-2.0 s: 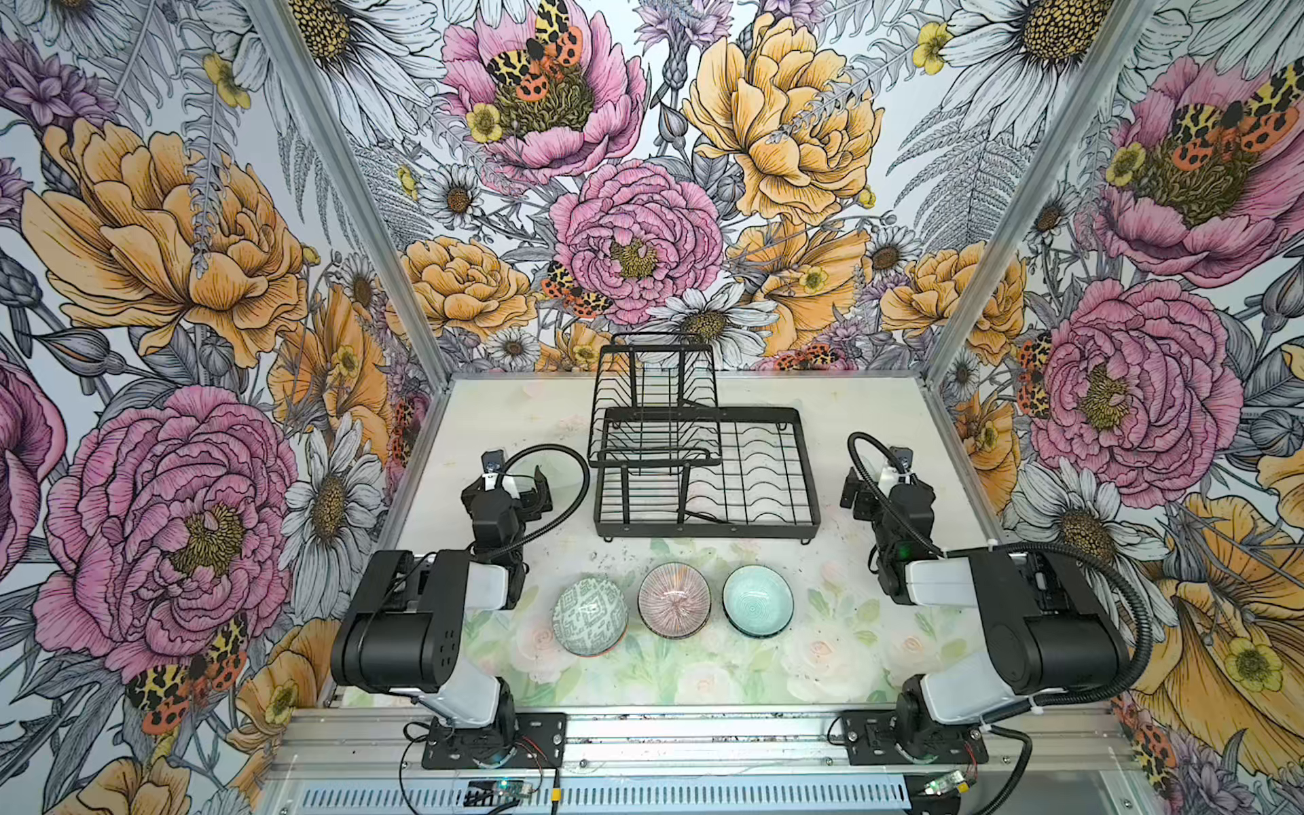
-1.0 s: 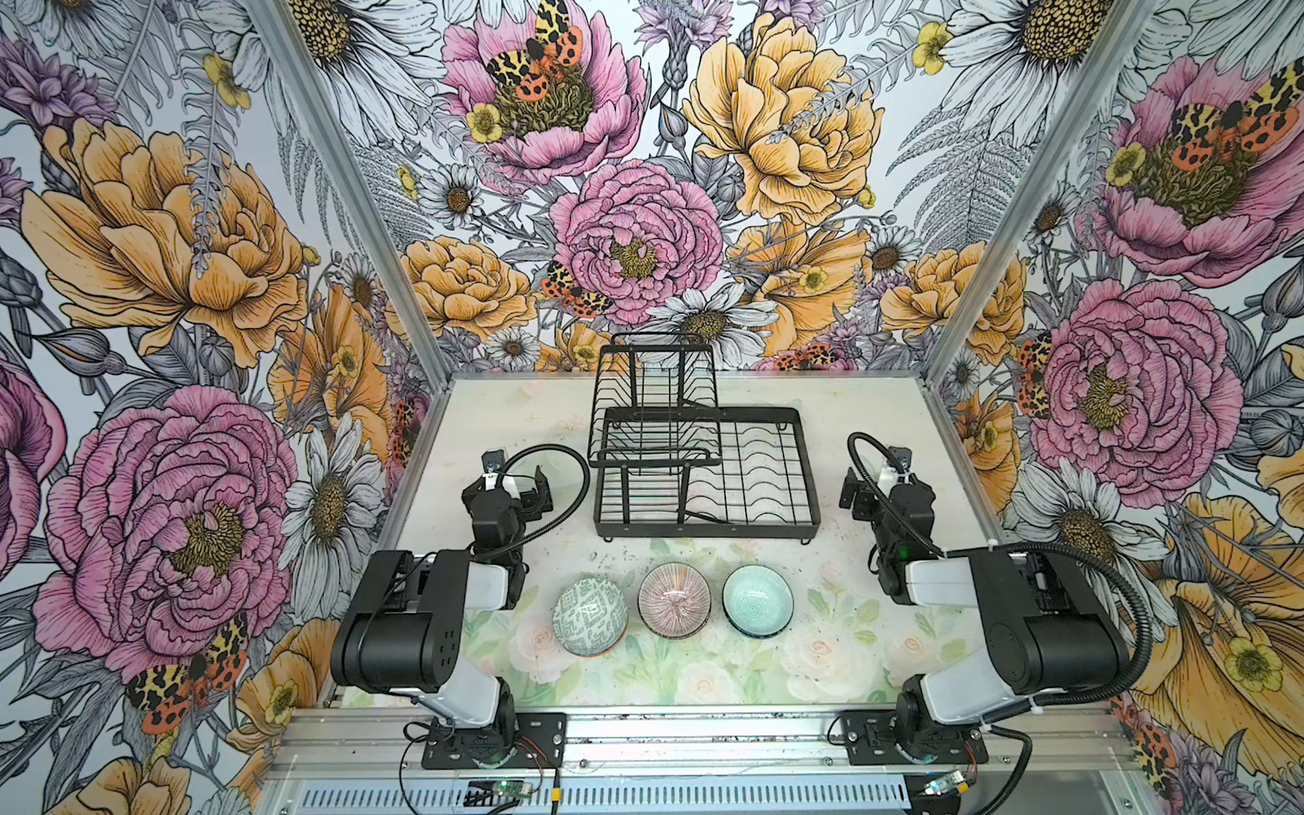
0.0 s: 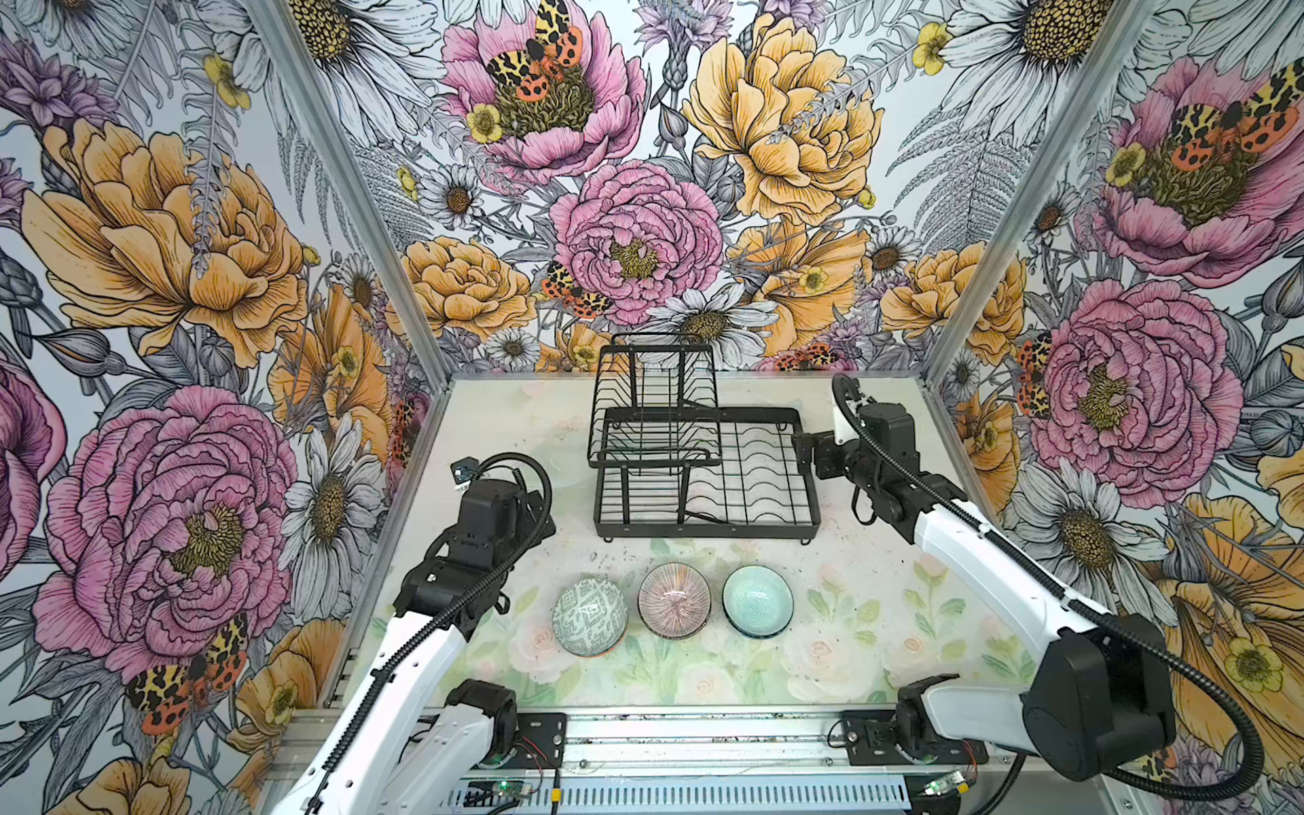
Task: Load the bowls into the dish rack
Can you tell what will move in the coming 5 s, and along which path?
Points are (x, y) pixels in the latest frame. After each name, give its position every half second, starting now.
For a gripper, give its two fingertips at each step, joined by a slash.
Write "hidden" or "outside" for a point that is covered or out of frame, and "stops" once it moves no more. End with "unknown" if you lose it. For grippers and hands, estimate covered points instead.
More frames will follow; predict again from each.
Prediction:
green patterned bowl: (591, 613) (591, 613) (591, 613) (591, 613) (591, 613) (591, 613) (591, 613) (591, 613) (591, 613) (587, 604) (578, 582)
robot's left gripper: (480, 524)/(537, 500) (546, 586)/(604, 569) (536, 622)/(596, 603) (532, 632)/(570, 616) (552, 630)/(564, 625) (556, 629)/(561, 627) (557, 632)/(564, 630) (556, 638)/(565, 635) (560, 631)/(564, 629) (551, 630)/(555, 628) (538, 612)/(542, 611)
robot's right gripper: (795, 437)/(847, 429) (771, 450)/(819, 438) (772, 451)/(821, 438) (771, 454)/(819, 441) stops

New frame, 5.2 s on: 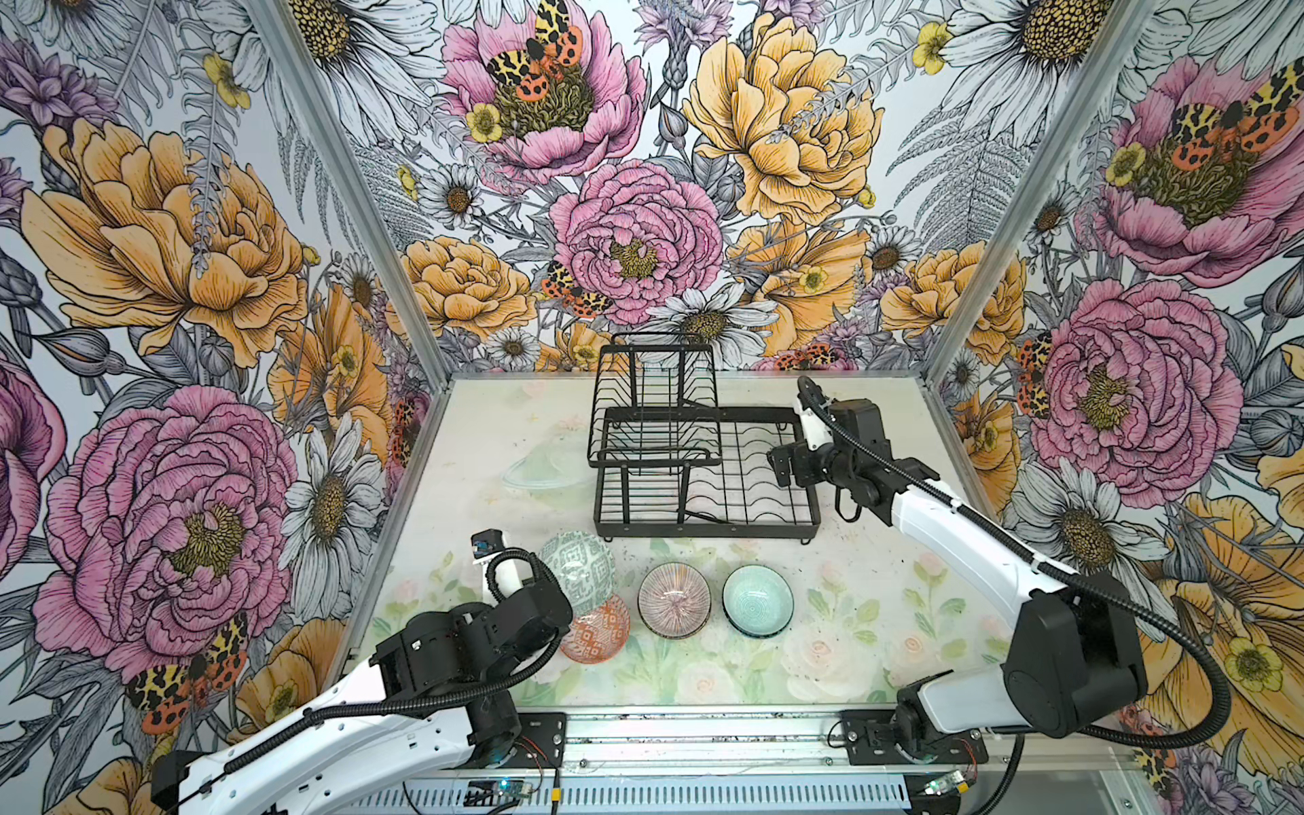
green patterned bowl: (575, 575) (663, 512) (740, 489) (764, 471) (771, 467) (791, 451) (796, 444) (762, 432) (733, 427) (712, 430) (698, 430)
robot's left gripper: (537, 583)/(540, 582) (627, 507)/(631, 507) (705, 468)/(708, 469) (727, 456)/(730, 458) (696, 456)/(729, 472) (635, 458)/(691, 482) (635, 465)/(689, 488) stops
robot's right gripper: (768, 456)/(816, 442) (776, 438)/(823, 422) (761, 462)/(795, 444) (774, 461)/(784, 458) (784, 460)/(790, 458) (816, 430)/(822, 428) (788, 418)/(793, 414) (767, 400)/(771, 396) (739, 394)/(742, 389) (722, 404)/(725, 399) (709, 406)/(712, 401)

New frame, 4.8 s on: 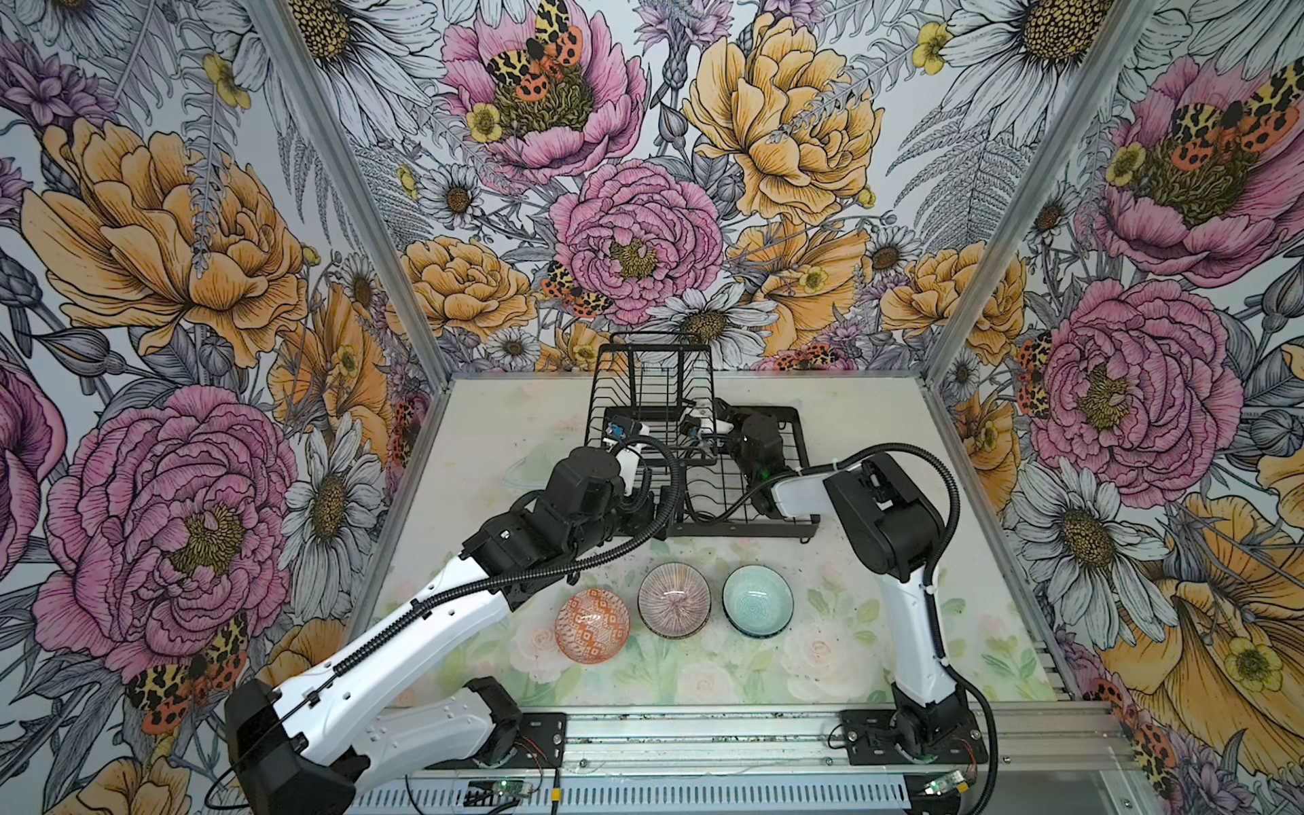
robot's left gripper: (627, 471)/(682, 492) (625, 475)/(680, 495) (623, 478)/(678, 497) (622, 479)/(677, 498) (599, 487)/(653, 502) (597, 496)/(650, 511) (610, 516)/(662, 533) (630, 578)/(682, 589) (641, 588)/(663, 591) (644, 579)/(648, 580) (641, 577)/(656, 580)
robot's right gripper: (715, 403)/(718, 399) (709, 406)/(712, 402) (707, 408)/(709, 404) (704, 417)/(716, 395) (726, 432)/(750, 394) (769, 458)/(803, 422) (768, 452)/(819, 427) (764, 464)/(814, 446) (771, 468)/(823, 456) stops

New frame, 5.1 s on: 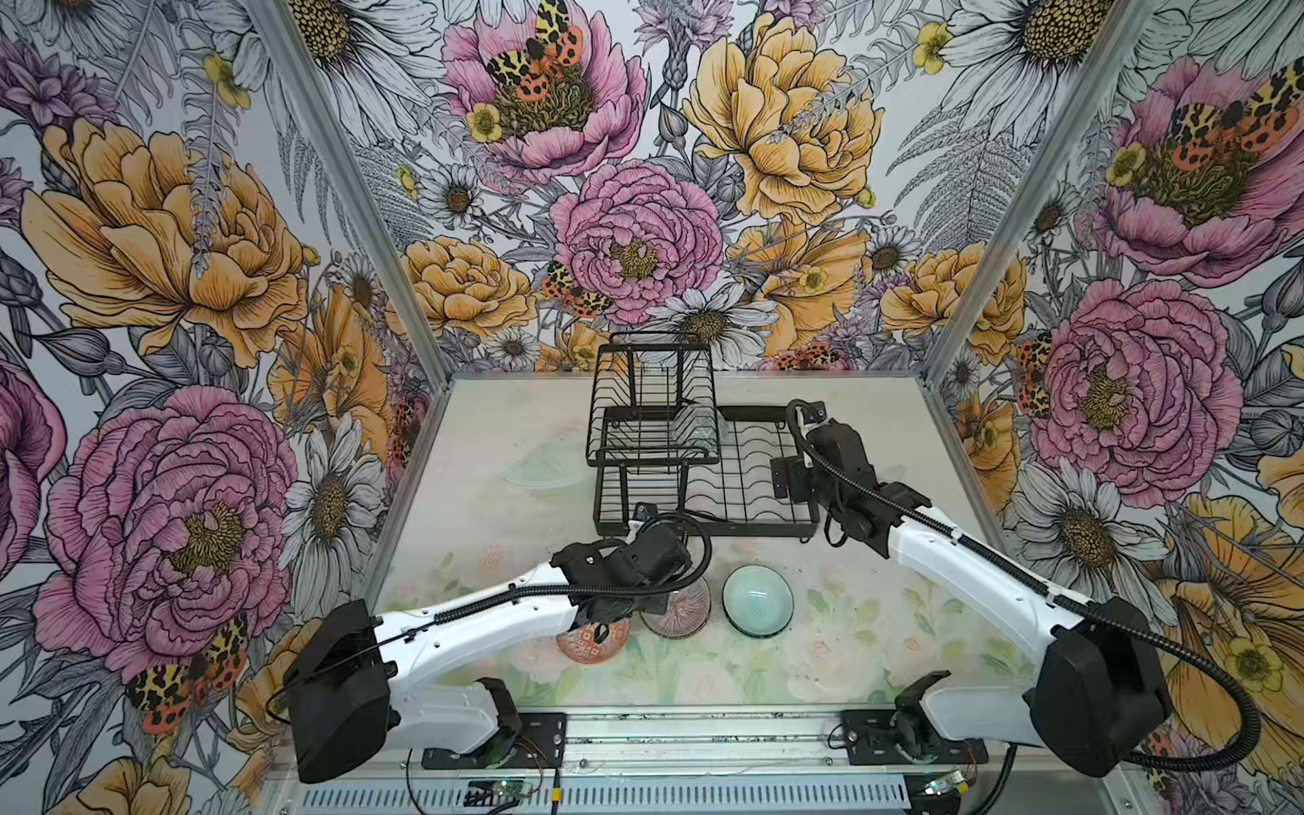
pink striped bowl: (674, 599) (674, 599) (674, 599) (676, 599) (677, 599) (677, 599) (675, 595) (673, 588) (690, 551) (710, 527) (722, 522)
robot's left gripper: (641, 578)/(655, 581) (640, 586)/(651, 588) (643, 586)/(647, 587) (642, 585)/(645, 586) (643, 586)/(650, 588) (641, 585)/(656, 589) (646, 587)/(651, 589) (640, 581)/(644, 583) (657, 530)/(662, 531) (678, 510)/(683, 511) (693, 506)/(697, 508)
robot's right gripper: (777, 464)/(831, 455) (776, 464)/(831, 455) (777, 471)/(831, 461) (777, 474)/(831, 464) (778, 476)/(831, 466) (778, 476)/(831, 466) (779, 475)/(833, 465) (779, 472)/(833, 461) (764, 479)/(810, 463) (746, 502)/(784, 487) (744, 506)/(766, 501)

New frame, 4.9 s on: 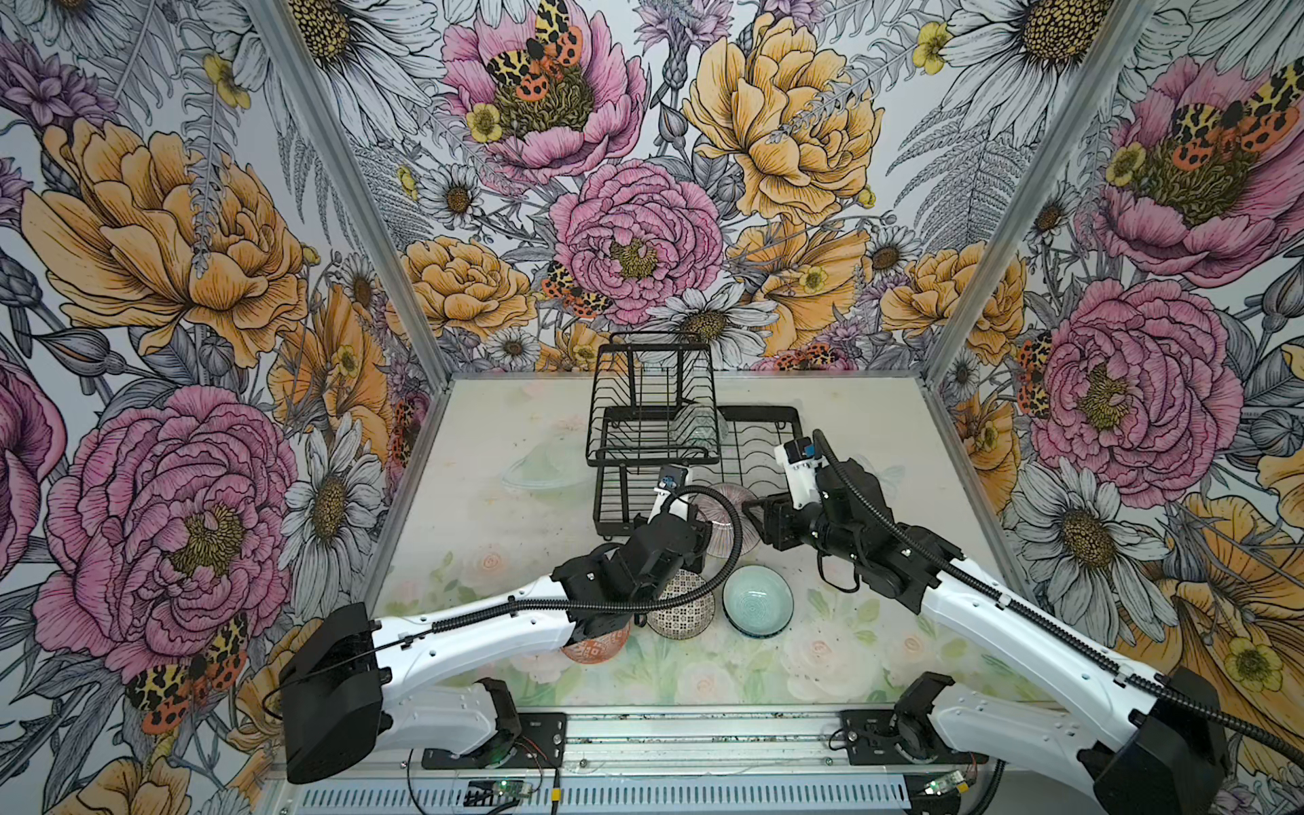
pink striped bowl: (721, 524) (725, 514) (758, 489) (778, 448) (768, 432) (766, 412) (764, 415) (762, 421) stops
robot's left gripper: (692, 507)/(697, 509) (697, 498)/(701, 500) (671, 494)/(719, 513) (644, 495)/(698, 518) (642, 491)/(697, 514) (643, 490)/(698, 514) (643, 491)/(697, 515) (643, 493)/(697, 516) stops
robot's right gripper: (743, 506)/(768, 500) (745, 502)/(753, 500) (774, 484)/(778, 483) (804, 432)/(809, 429) (788, 407)/(792, 404) (784, 383)/(788, 379) (780, 391)/(783, 388) (777, 399)/(780, 396) (775, 402)/(777, 399) (771, 413)/(774, 410) (767, 415)/(776, 404)

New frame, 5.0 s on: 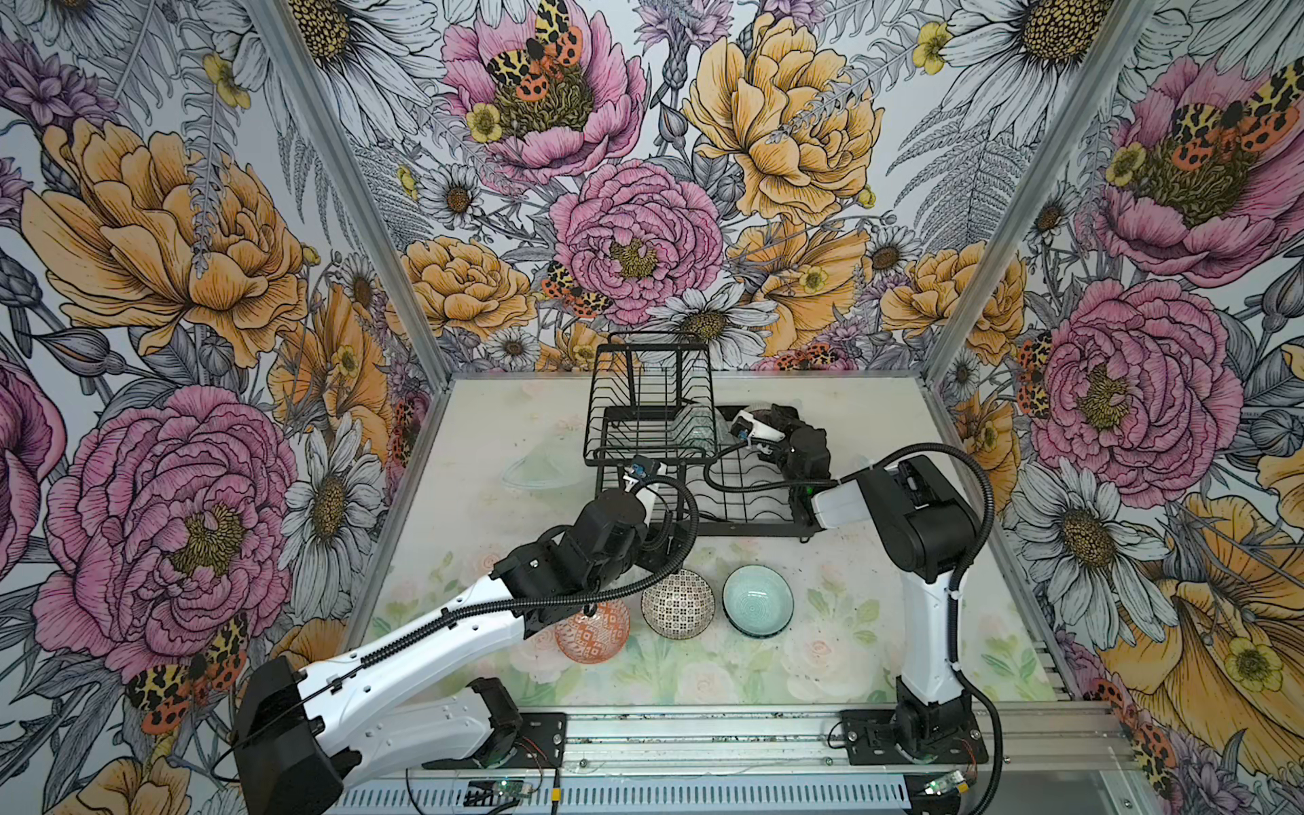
robot's left gripper: (639, 502)/(692, 525) (635, 503)/(689, 527) (650, 514)/(701, 541) (684, 548)/(732, 578) (723, 571)/(746, 587) (725, 581)/(731, 586) (730, 576)/(732, 578) (729, 572)/(732, 575) (720, 581)/(732, 590) (730, 581)/(734, 584) (721, 564)/(725, 566)
robot's right gripper: (768, 415)/(776, 405) (761, 420)/(799, 388) (772, 439)/(823, 414) (770, 460)/(822, 441) (777, 463)/(829, 447) (783, 468)/(835, 453) stops

